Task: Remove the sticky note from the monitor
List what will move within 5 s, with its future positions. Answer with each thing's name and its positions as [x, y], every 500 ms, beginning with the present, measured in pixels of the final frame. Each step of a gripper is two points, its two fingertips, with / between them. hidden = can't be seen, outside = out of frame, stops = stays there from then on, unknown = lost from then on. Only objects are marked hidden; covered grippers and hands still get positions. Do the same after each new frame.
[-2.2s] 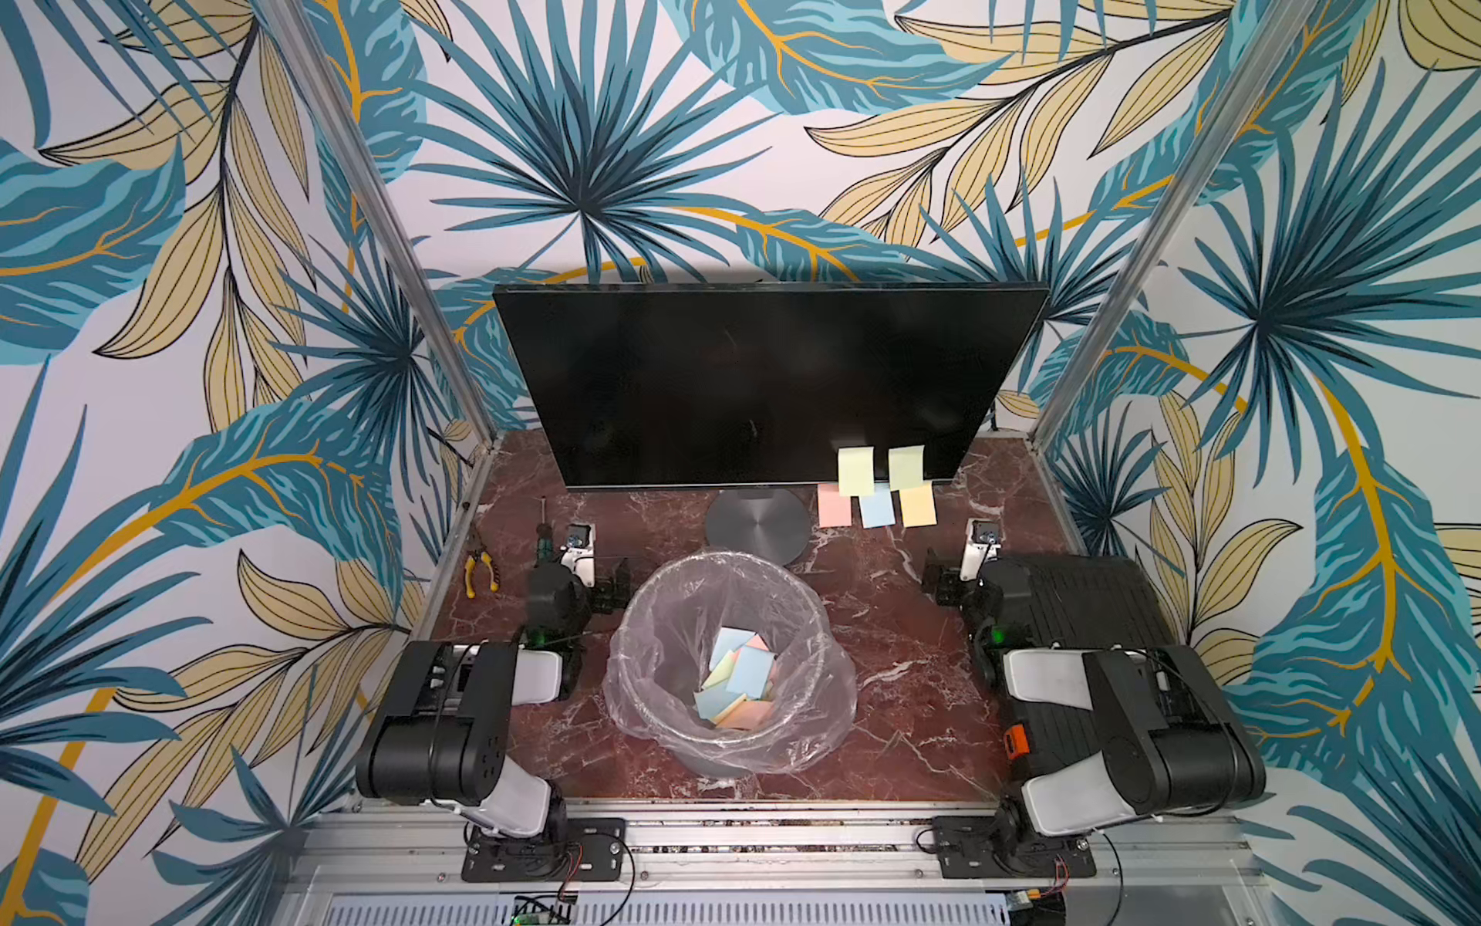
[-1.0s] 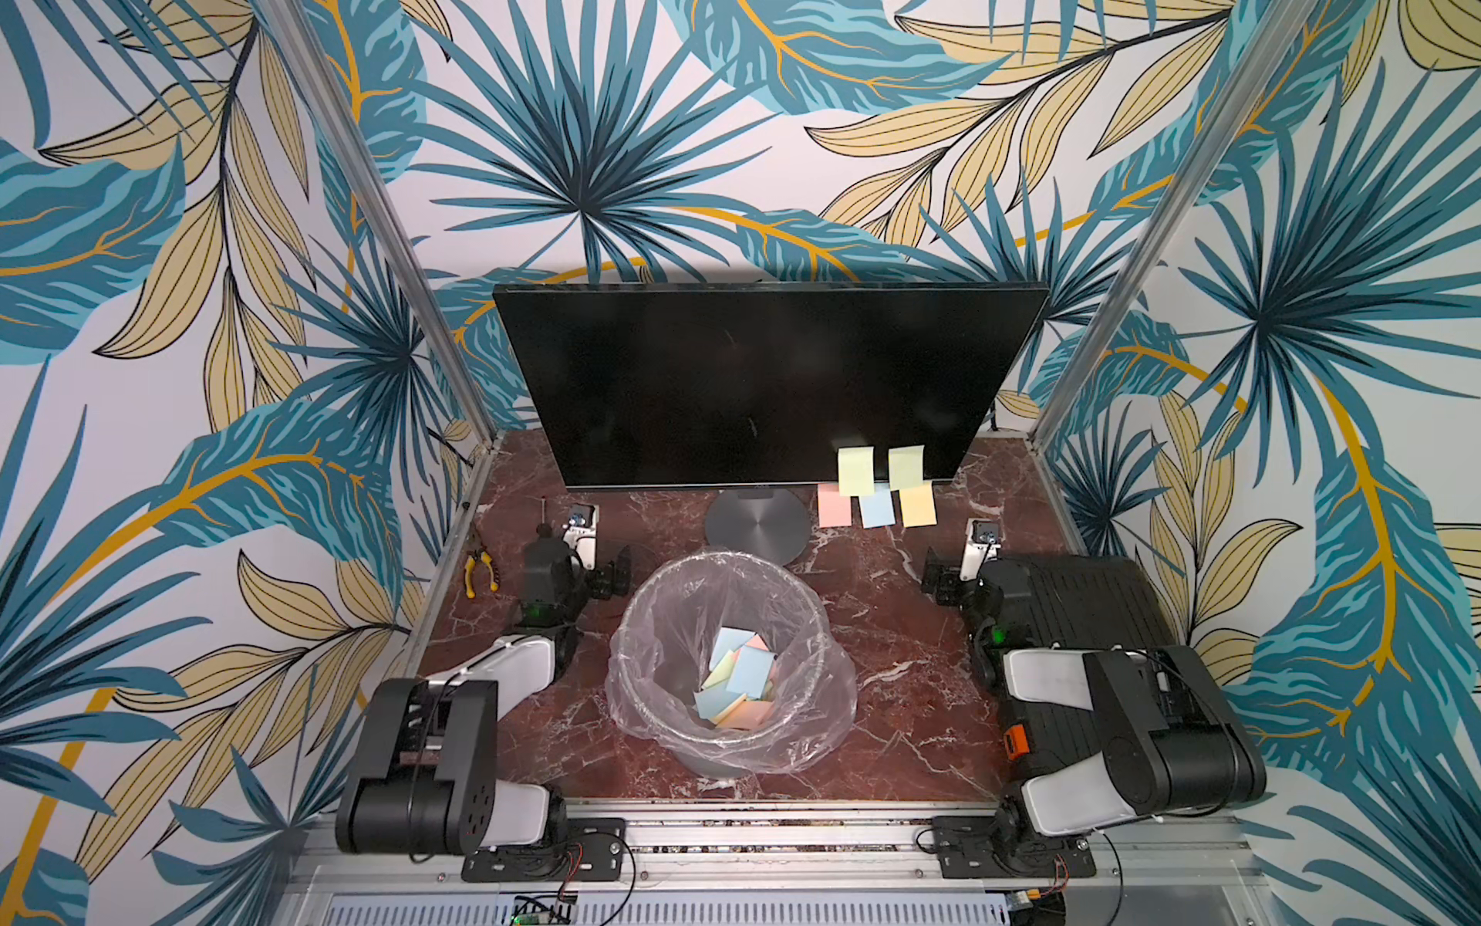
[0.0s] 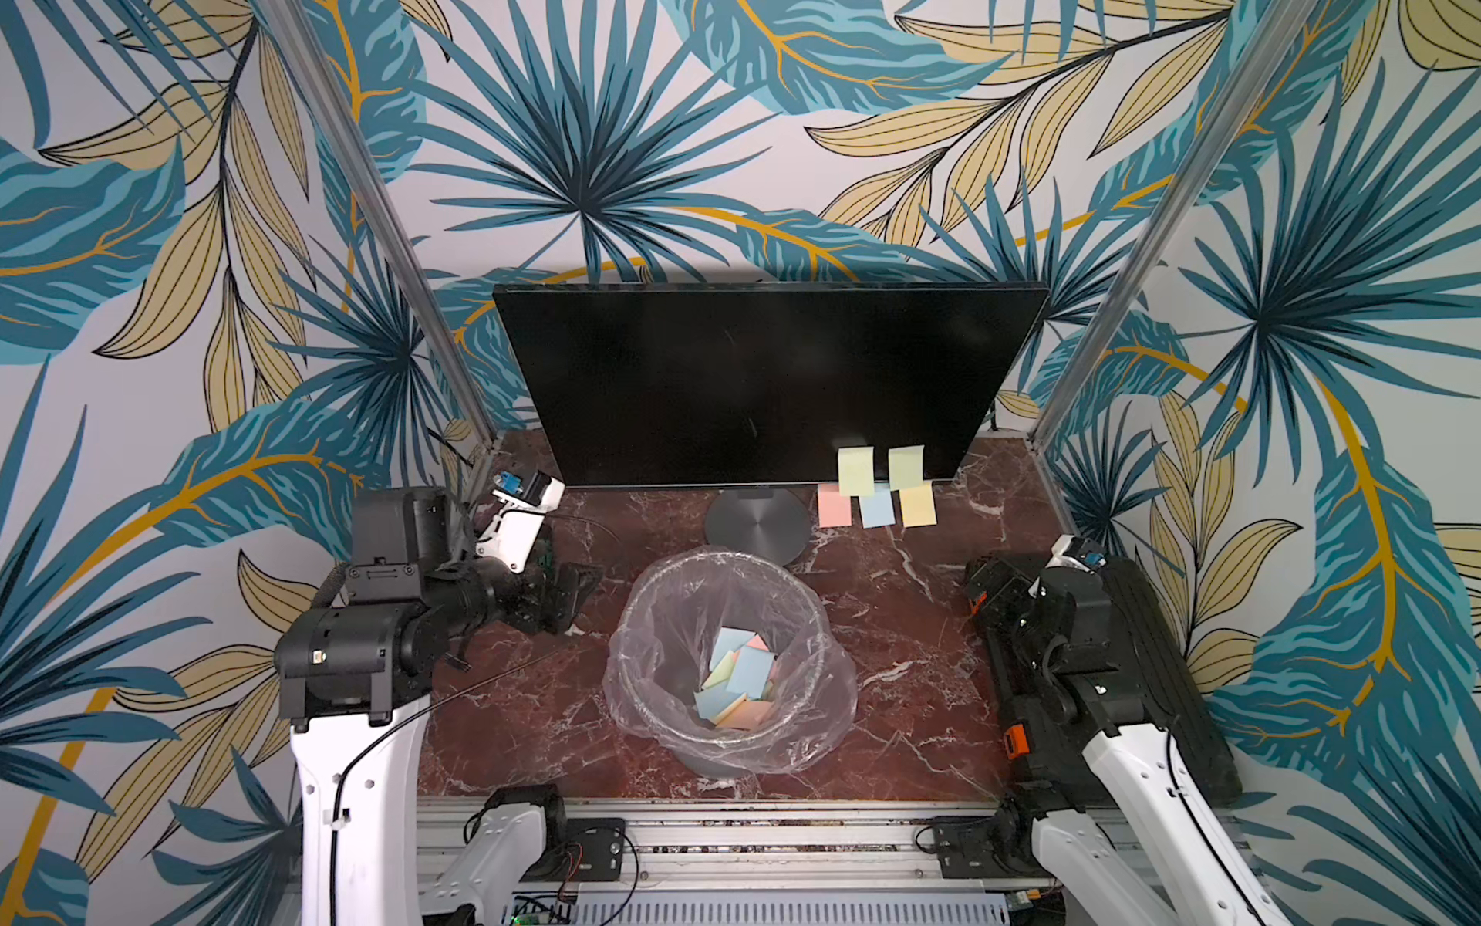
robot's left gripper: [547, 547]/[601, 572] [612, 579]/[653, 604] [636, 583]/[667, 606] stops
robot's right gripper: [978, 557]/[1029, 590] [966, 562]/[1015, 593] [964, 564]/[1015, 594] [952, 550]/[998, 575] [928, 518]/[962, 540] [913, 484]/[938, 499] [903, 475]/[924, 487] [900, 471]/[920, 483] [904, 467]/[919, 475] [915, 468]/[917, 468] [920, 468]/[920, 468]

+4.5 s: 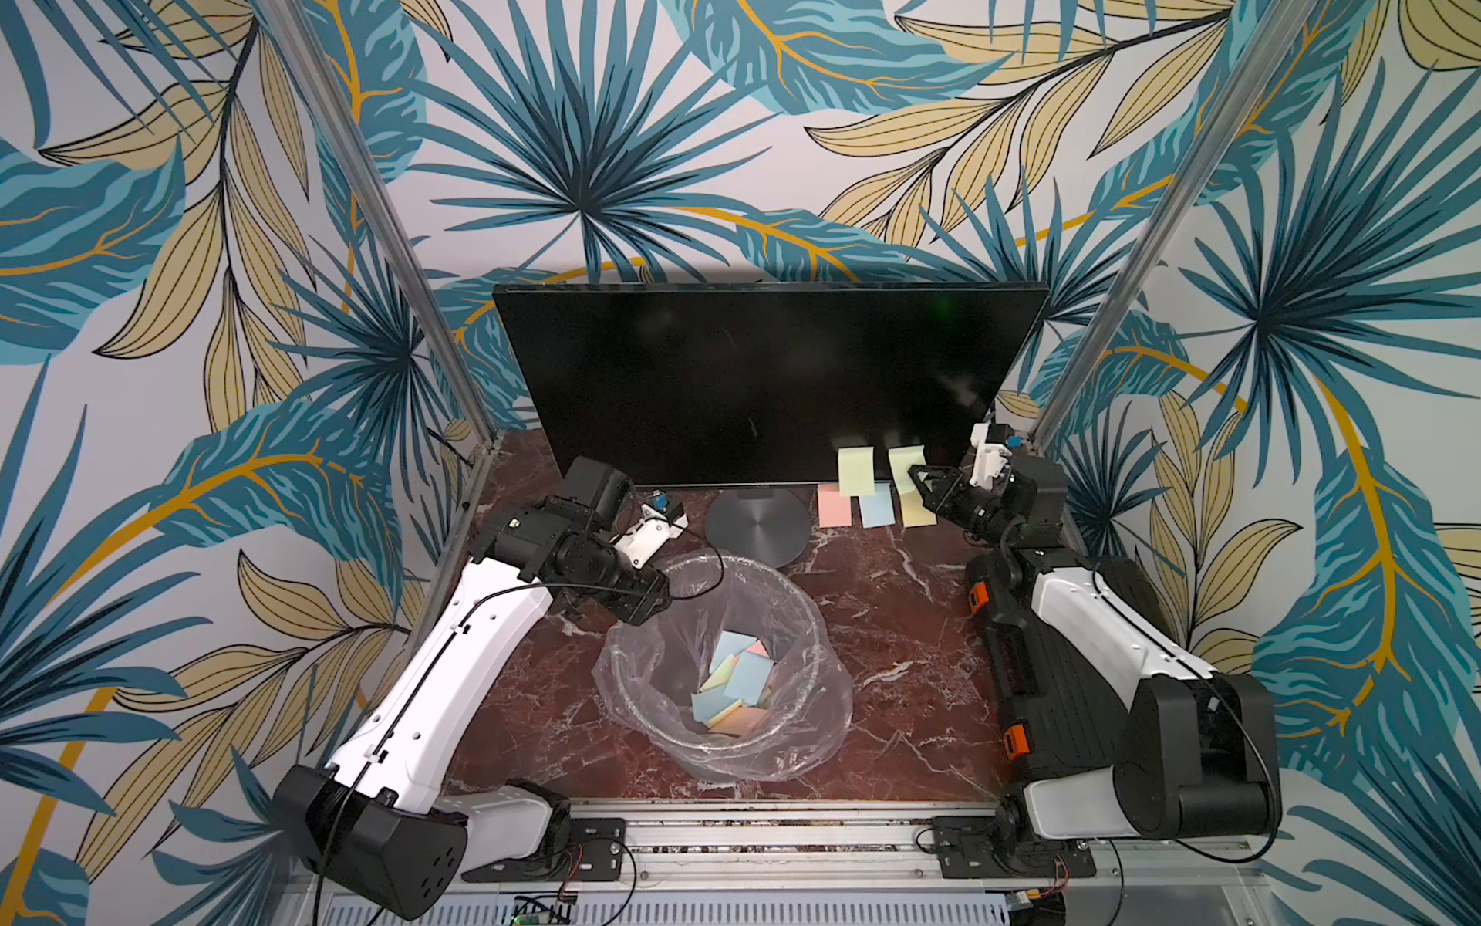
light green sticky note: [909, 470] [917, 463] [930, 464] [866, 517] [757, 604] [711, 651] [701, 667] [697, 659] [701, 663] [720, 678] [738, 681]
robot's left gripper: [643, 585]/[668, 604] [643, 585]/[667, 603] [642, 585]/[666, 603] [641, 585]/[665, 603] [641, 585]/[665, 603] [640, 585]/[665, 603] [634, 575]/[674, 606] [637, 547]/[680, 605] [652, 591]/[684, 652] [647, 577]/[684, 635] [656, 573]/[690, 635]
robot's right gripper: [915, 468]/[917, 468] [920, 468]/[920, 468] [939, 465]/[939, 465] [874, 516]/[874, 516] [746, 618]/[746, 618] [702, 671]/[716, 639] [702, 661]/[722, 620] [699, 653]/[722, 611] [694, 649]/[717, 608] [697, 648]/[720, 603] [710, 639]/[735, 596]

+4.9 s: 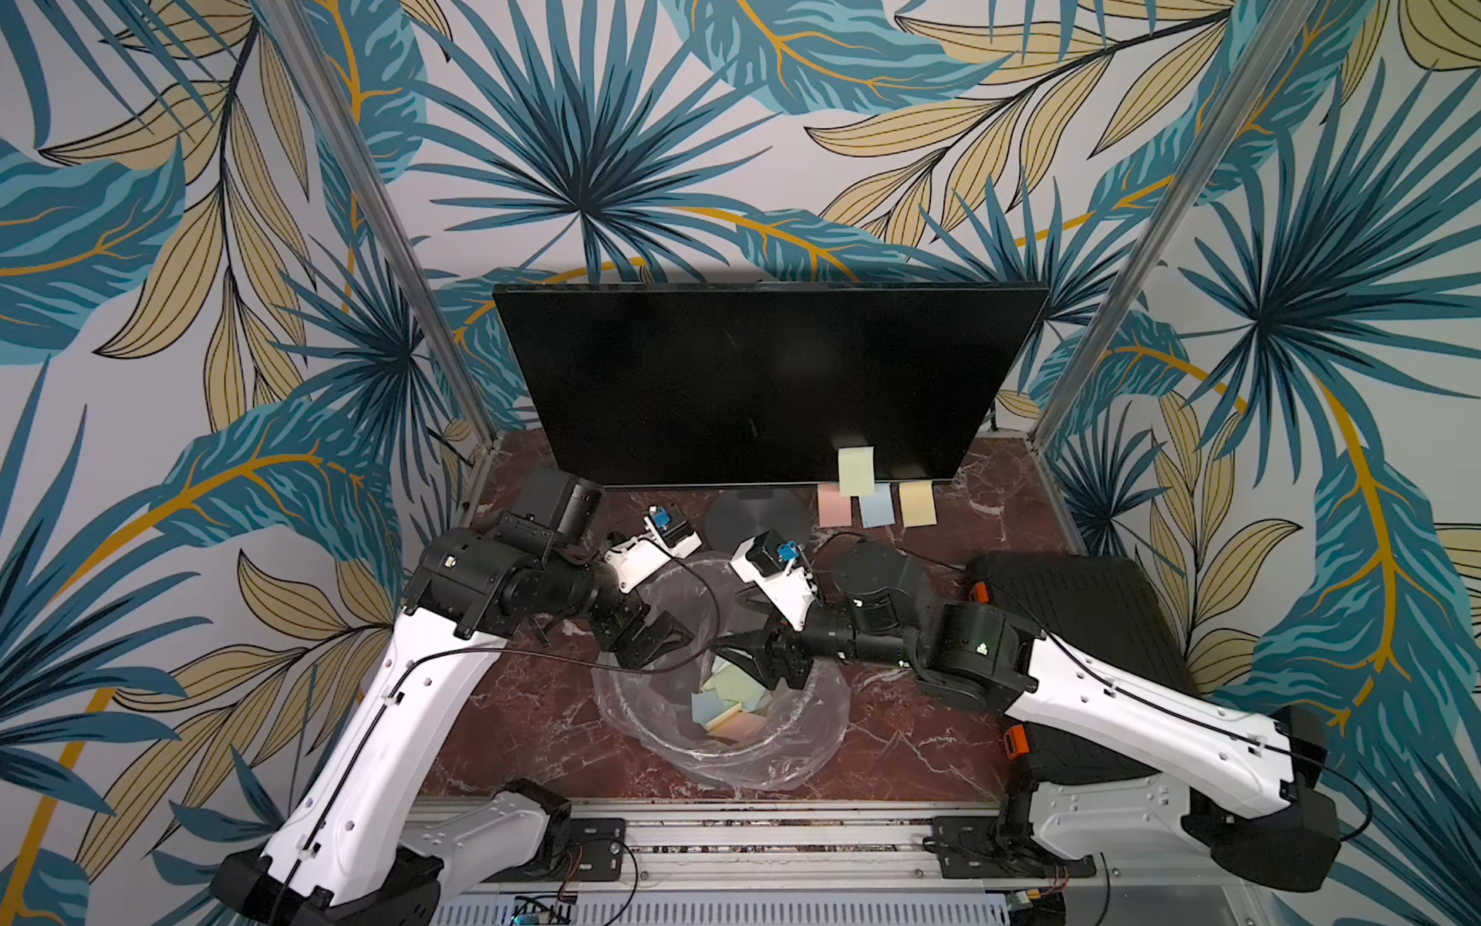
light green sticky note: [856, 470] [856, 470] [856, 470] [856, 470] [856, 470] [856, 470] [854, 470] [855, 467] [857, 460] [821, 499] [745, 610]
robot's left gripper: [655, 579]/[690, 638] [636, 554]/[679, 613] [639, 583]/[676, 626] [647, 586]/[672, 612] stops
robot's right gripper: [704, 643]/[728, 600] [778, 566]/[813, 541] [876, 498]/[910, 503] [869, 490]/[895, 502] [857, 488]/[881, 501] [853, 477]/[872, 484] [863, 479]/[863, 479] [865, 476]/[866, 476] [871, 468]/[871, 468] [834, 509]/[834, 508] [746, 618]/[746, 618]

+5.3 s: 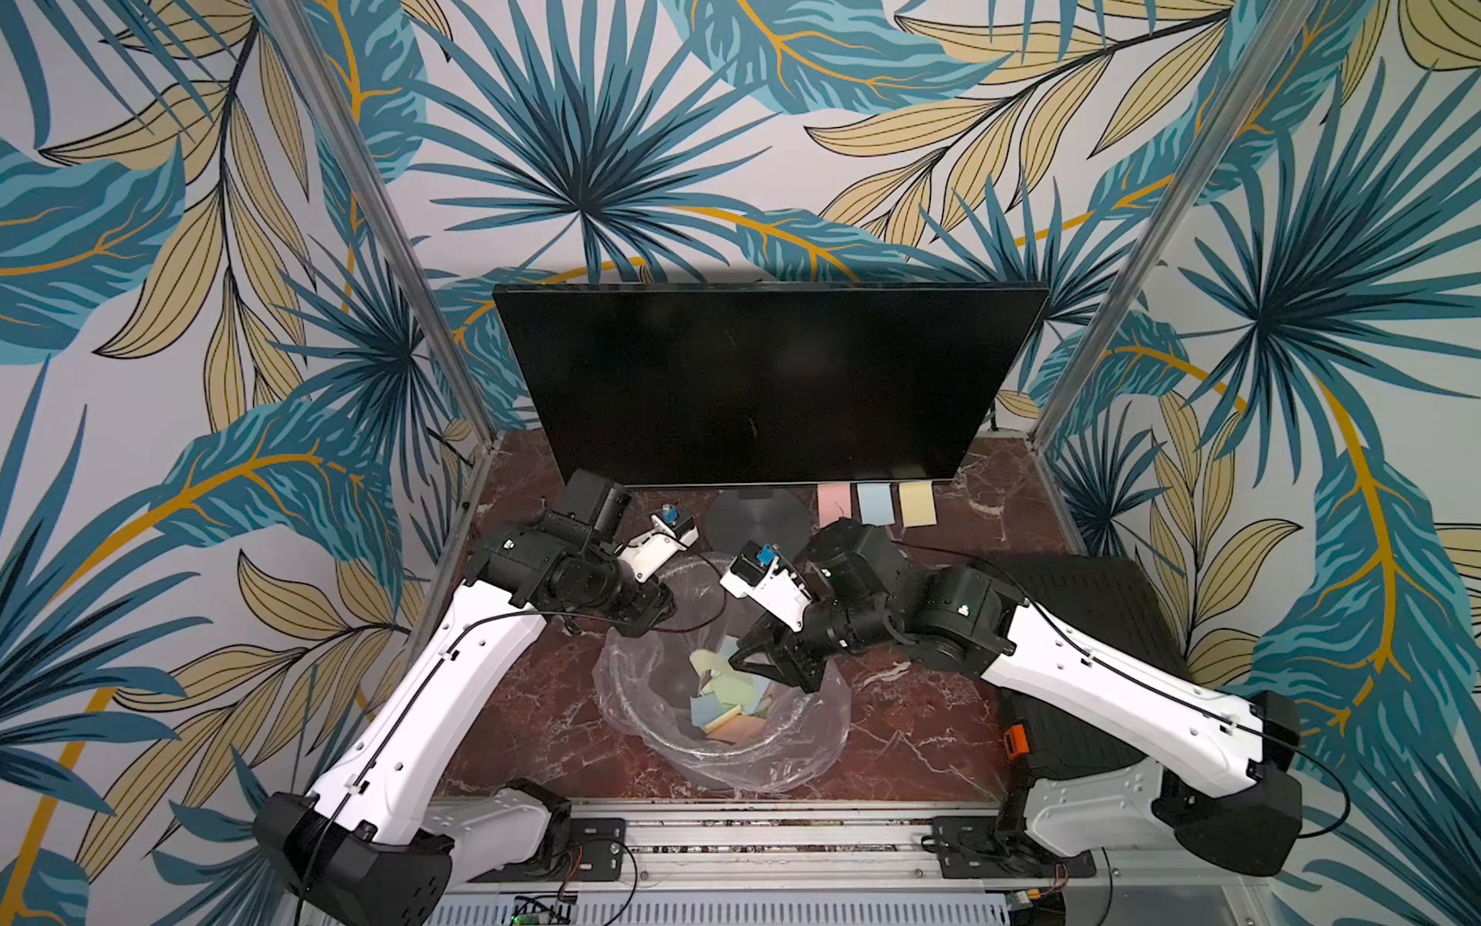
light green sticky note: [715, 667] [734, 694] stops
yellow sticky note: [916, 502] [916, 502] [916, 502] [916, 502] [916, 502] [916, 502] [916, 502] [919, 498] [921, 494] [917, 491] [885, 493]
robot's right gripper: [724, 661]/[732, 645] [719, 670]/[733, 635] [766, 619]/[793, 582] [864, 546]/[902, 544] [914, 540]/[943, 559] [922, 516]/[940, 539] [919, 500]/[935, 521] [918, 500]/[927, 511] [926, 502]/[926, 502] [932, 495]/[932, 495] [951, 477]/[951, 477]

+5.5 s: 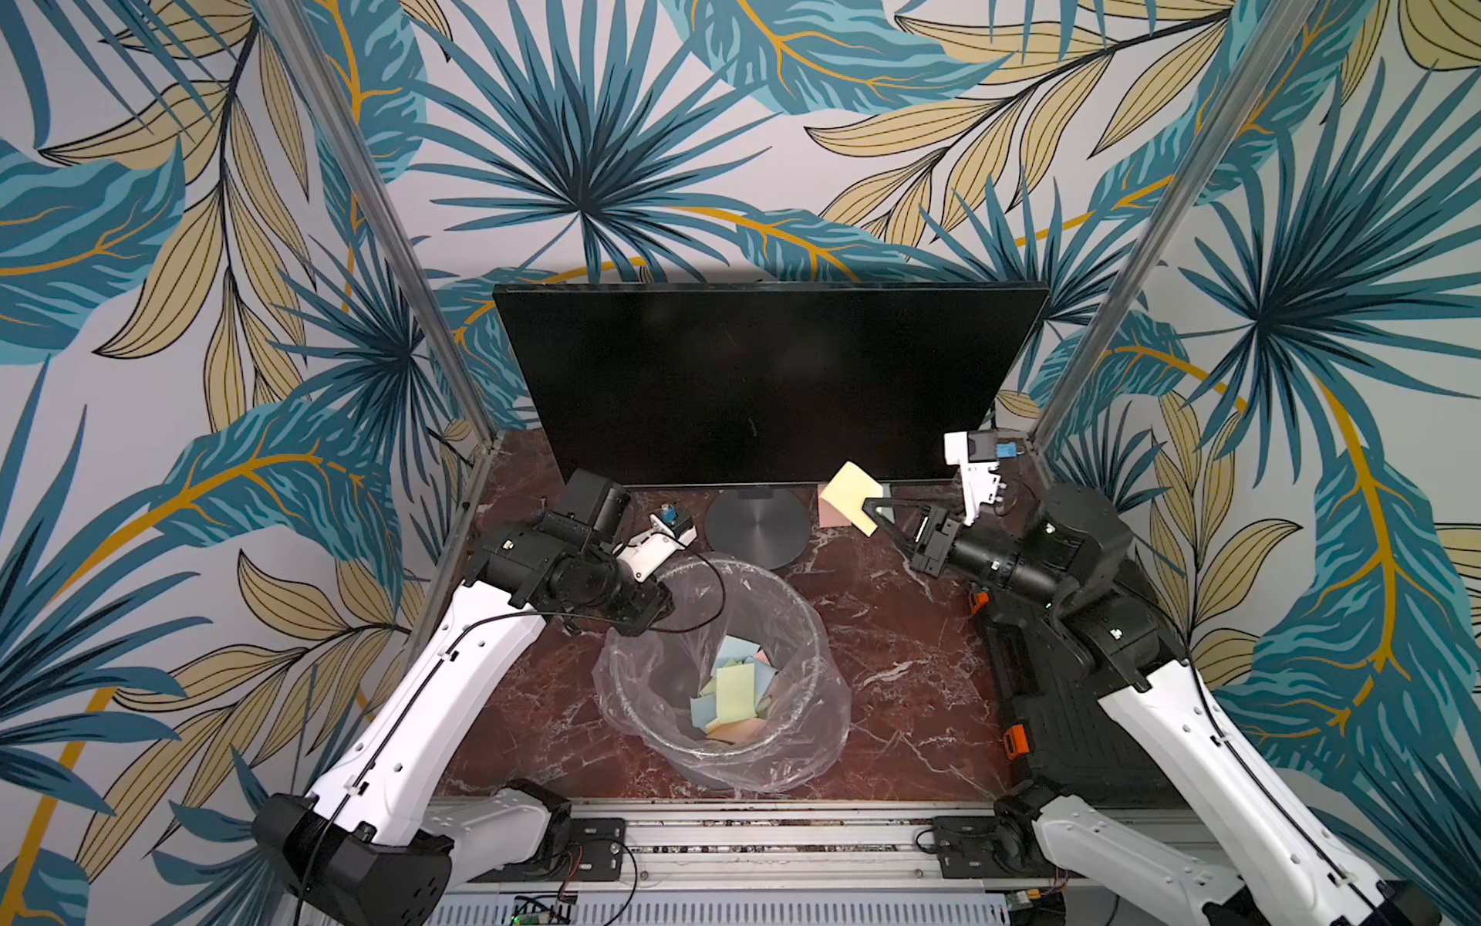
yellow sticky note: [854, 495] [759, 598] [734, 670] [729, 708] stops
robot's right gripper: [862, 506]/[862, 506] [759, 602]/[759, 602] [704, 664]/[719, 631] [705, 647]/[723, 609] [805, 552]/[838, 535] [873, 539]/[901, 551] [881, 517]/[900, 538] [873, 510]/[890, 528] [870, 505]/[885, 521] [872, 498]/[883, 509] [877, 504]/[877, 504]

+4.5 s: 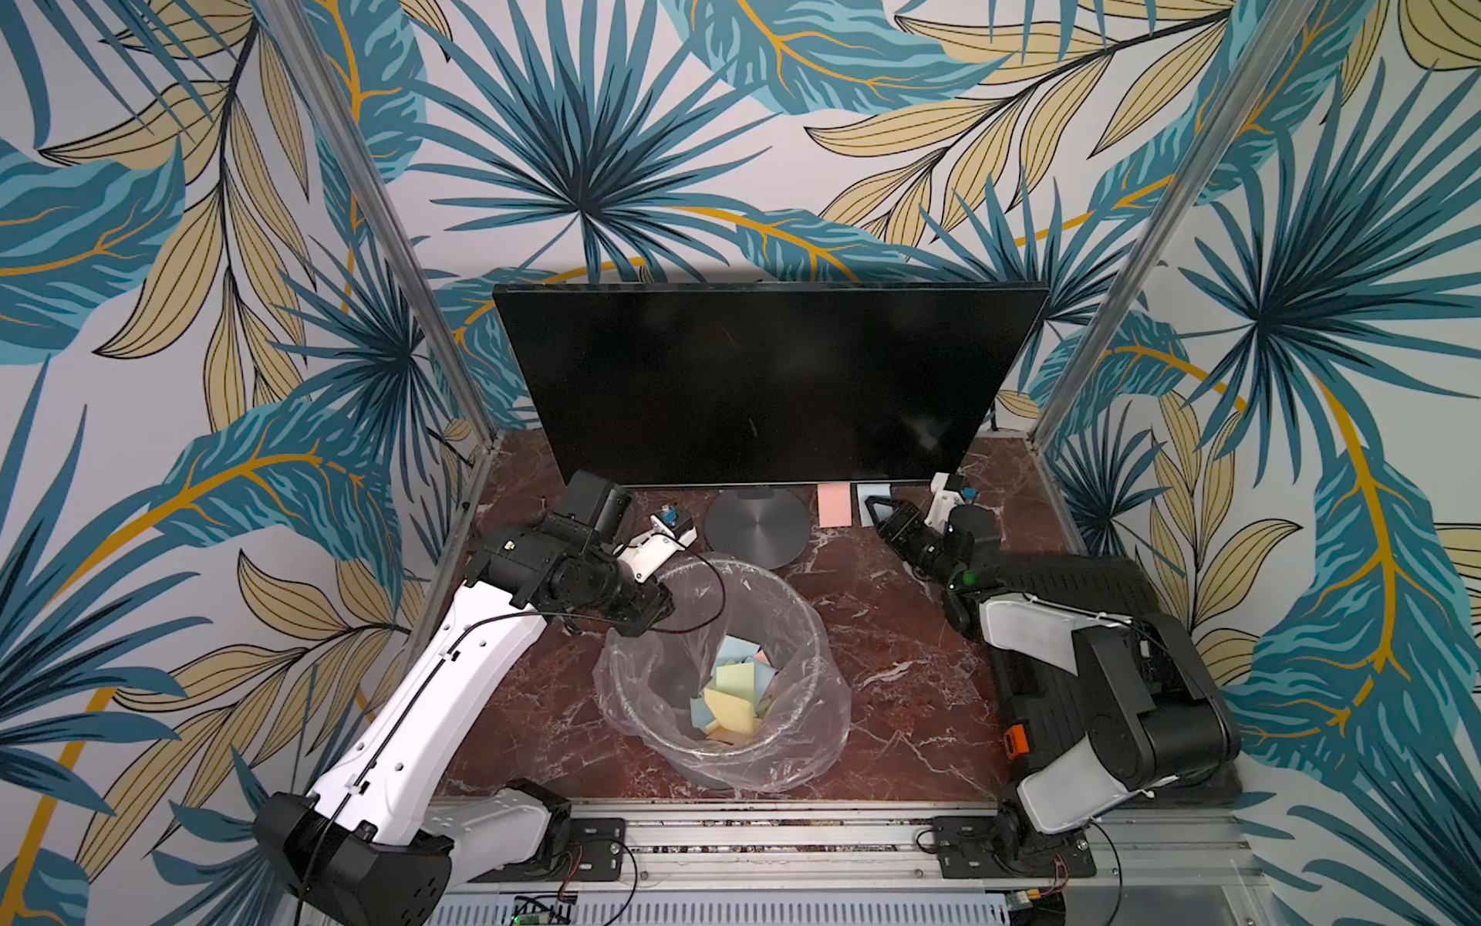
blue sticky note: [875, 505] [877, 502] [879, 500] [901, 487] [873, 497] [773, 595] [718, 648] [711, 651] [714, 645] [708, 640] [706, 627]
robot's left gripper: [648, 587]/[671, 610] [648, 587]/[671, 610] [648, 587]/[671, 610] [648, 587]/[671, 610] [648, 587]/[671, 610] [648, 587]/[671, 610] [648, 587]/[671, 610] [648, 587]/[672, 611] [642, 549]/[685, 601] [659, 555]/[698, 609] [663, 592]/[696, 645]
robot's right gripper: [872, 498]/[883, 509] [877, 504]/[877, 504] [881, 499]/[881, 499] [901, 481]/[902, 481] [862, 496]/[862, 496] [752, 596]/[753, 596] [702, 671]/[706, 660] [693, 686]/[705, 648] [699, 688]/[710, 646] [691, 684]/[703, 642] [686, 666]/[700, 625]

